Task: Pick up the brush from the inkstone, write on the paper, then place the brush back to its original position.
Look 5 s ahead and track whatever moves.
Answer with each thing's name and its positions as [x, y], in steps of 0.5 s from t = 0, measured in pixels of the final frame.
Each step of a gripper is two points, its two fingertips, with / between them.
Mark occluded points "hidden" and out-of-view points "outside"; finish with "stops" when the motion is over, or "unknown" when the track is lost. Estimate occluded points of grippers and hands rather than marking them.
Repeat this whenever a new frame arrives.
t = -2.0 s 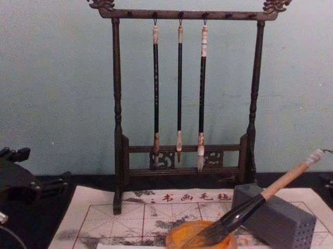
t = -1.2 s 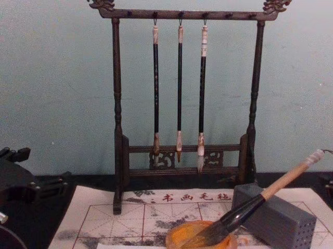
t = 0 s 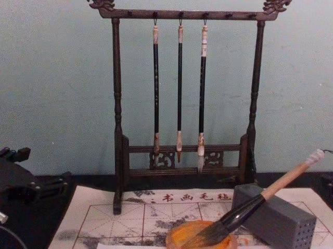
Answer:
right gripper: outside outside [309, 161]/[314, 164] [300, 158]/[305, 162] [299, 159]/[305, 163] [303, 156]/[309, 161] [305, 154]/[319, 175] [299, 153]/[317, 180] [293, 153]/[310, 182] [290, 153]/[308, 183] [290, 153]/[307, 183]

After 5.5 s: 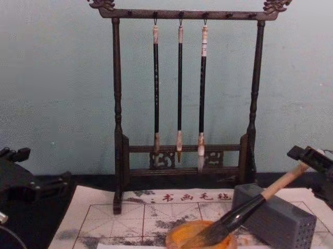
large calligraphy brush with wooden handle: [248, 206] [248, 206] [248, 206] [248, 206] [250, 204] [255, 193] [265, 192] [270, 203] [274, 213] [278, 223] [277, 234]
right gripper: [290, 153]/[307, 183] [292, 157]/[304, 178] [295, 162]/[302, 173] [296, 163]/[301, 172] [298, 161]/[303, 169] [305, 150]/[311, 159] [318, 145]/[324, 154] [315, 152]/[321, 160] [312, 159]/[319, 166] [309, 166]/[316, 172] [304, 176]/[311, 183]

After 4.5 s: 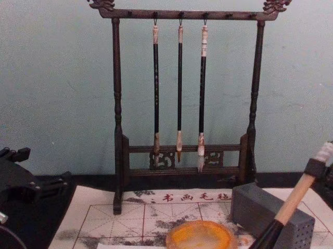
large calligraphy brush with wooden handle: [278, 223] [277, 234] [272, 233] [270, 237] [268, 241] [272, 236] [276, 231] [282, 224] [285, 212] [284, 207] [281, 207]
right gripper: [309, 166]/[316, 172] [304, 176]/[311, 183] [300, 176]/[307, 183] [297, 179]/[305, 186] [296, 183]/[303, 189] [299, 180]/[307, 186] [303, 177]/[311, 183] [309, 172]/[316, 179] [315, 162]/[323, 169] [318, 156]/[325, 163] [319, 152]/[326, 160]

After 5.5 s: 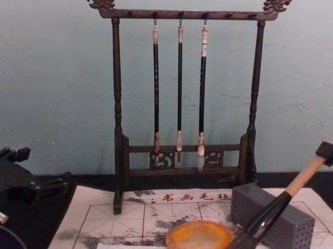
large calligraphy brush with wooden handle: [278, 206] [274, 200] [264, 196] [257, 193] [251, 195] [249, 200] [248, 202] stops
right gripper: [319, 148]/[326, 157] [319, 146]/[326, 155] [313, 144]/[319, 153] [303, 144]/[310, 153] [296, 147]/[302, 156] [292, 153]/[299, 161] [293, 156]/[299, 164] [293, 158]/[300, 166] [294, 159]/[300, 168] [291, 156]/[303, 173] [288, 151]/[307, 179]

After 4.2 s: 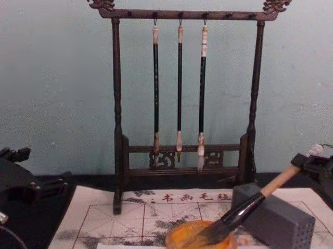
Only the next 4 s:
right gripper: [294, 160]/[300, 168] [290, 154]/[305, 176] [287, 150]/[307, 179] [288, 147]/[309, 178] [297, 149]/[316, 178] [306, 169]/[316, 183] [307, 183]/[313, 187] [306, 186]/[312, 190] [305, 188]/[311, 192]

